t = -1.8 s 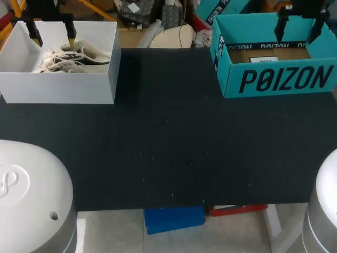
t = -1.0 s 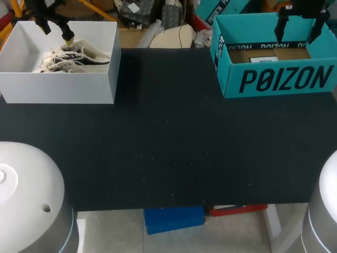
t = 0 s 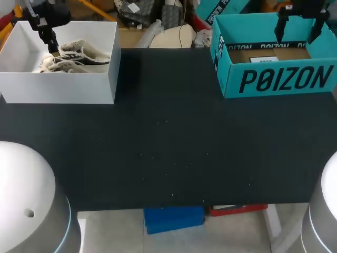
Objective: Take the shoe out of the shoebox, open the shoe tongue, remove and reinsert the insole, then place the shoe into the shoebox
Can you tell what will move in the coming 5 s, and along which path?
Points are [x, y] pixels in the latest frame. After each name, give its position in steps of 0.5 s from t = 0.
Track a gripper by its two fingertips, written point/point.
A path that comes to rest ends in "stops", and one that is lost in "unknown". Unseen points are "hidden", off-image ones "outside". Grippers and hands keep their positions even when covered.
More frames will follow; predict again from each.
black and white canvas shoe: [68, 75] [68, 75] [67, 75] [66, 75] [65, 58] [83, 48] [124, 70] [156, 105] [164, 123] [165, 132] [165, 136]
blue and white insole: hidden hidden hidden hidden [65, 59] [85, 52] [125, 74] [157, 109] [165, 127] [166, 135] [167, 139]
robot's left gripper: [56, 45]/[57, 54] [66, 55]/[66, 62] [74, 64]/[74, 70] [77, 73]/[76, 75] [74, 53]/[73, 54] [84, 28]/[84, 28] [131, 49]/[131, 50] [168, 94]/[168, 95] [174, 118]/[174, 118] [182, 118]/[181, 127] [174, 91]/[173, 112]

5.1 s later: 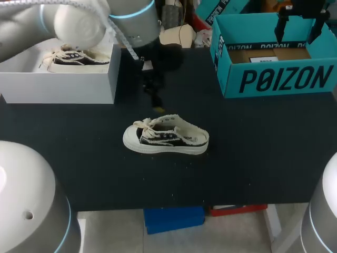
robot's left gripper: [166, 87]/[165, 108] [125, 86]/[122, 108] [117, 88]/[113, 110] stops
robot's right gripper: [279, 41]/[306, 40] [279, 41]/[306, 40] [279, 41]/[306, 40] [255, 48]/[280, 42] [211, 91]/[230, 76] [207, 101]/[216, 81] [200, 129]/[203, 104] [200, 132]/[200, 109] [200, 137]/[200, 115] [204, 142]/[206, 121] [200, 146]/[201, 125]

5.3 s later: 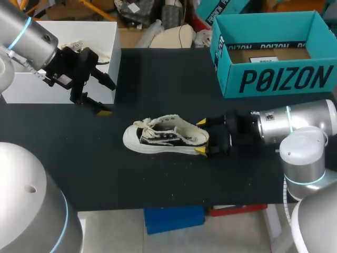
robot's left gripper: [116, 88]/[112, 110] [116, 88]/[112, 110] [116, 88]/[112, 110] [110, 88]/[111, 108] [118, 95]/[130, 111] [119, 93]/[134, 108] [130, 101]/[154, 111] [140, 105]/[169, 109] [160, 112]/[187, 119] [160, 120]/[184, 131] [157, 121]/[172, 130]
robot's right gripper: [196, 149]/[197, 128] [192, 152]/[193, 131] [188, 151]/[188, 132] stops

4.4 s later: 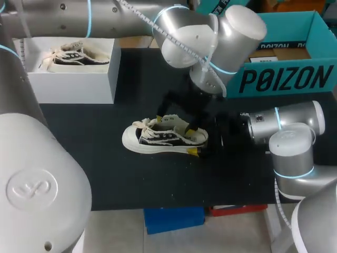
robot's left gripper: [162, 119]/[186, 128] [156, 121]/[175, 132] [164, 124]/[167, 126] [162, 119]/[162, 119] [136, 118]/[142, 121] [111, 116]/[135, 125] [103, 121]/[127, 130] [116, 113]/[140, 121] [148, 104]/[152, 107] [154, 106]/[154, 106] [155, 110]/[155, 110]

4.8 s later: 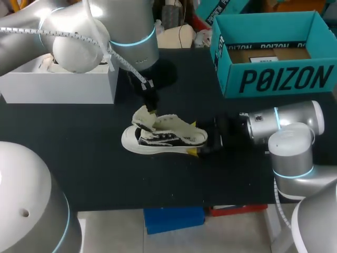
robot's left gripper: [155, 111]/[155, 111] [159, 114]/[159, 114] [169, 121]/[169, 121] [171, 132]/[171, 132] [173, 140]/[173, 140] [173, 145]/[173, 145] [174, 146]/[174, 146] [175, 142]/[174, 147] [172, 140]/[172, 145] [170, 133]/[171, 141] [169, 134]/[171, 139]

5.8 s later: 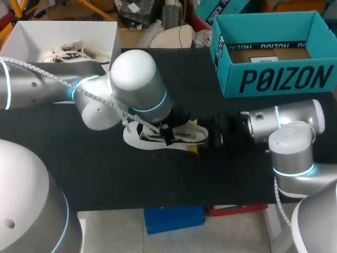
blue and white insole: [167, 135] [168, 133] [171, 132] [173, 133] [175, 134] [176, 134] [176, 134] [180, 133] [188, 128] [205, 108] [195, 103]
robot's left gripper: [173, 133]/[174, 134] [175, 126]/[175, 127] [180, 127]/[180, 127] [176, 130]/[176, 130] [181, 125]/[181, 134] [186, 124]/[185, 135] [198, 122]/[198, 132] [204, 127]/[204, 130] [211, 119]/[212, 121] [225, 84]/[226, 86] [211, 77]/[211, 78]

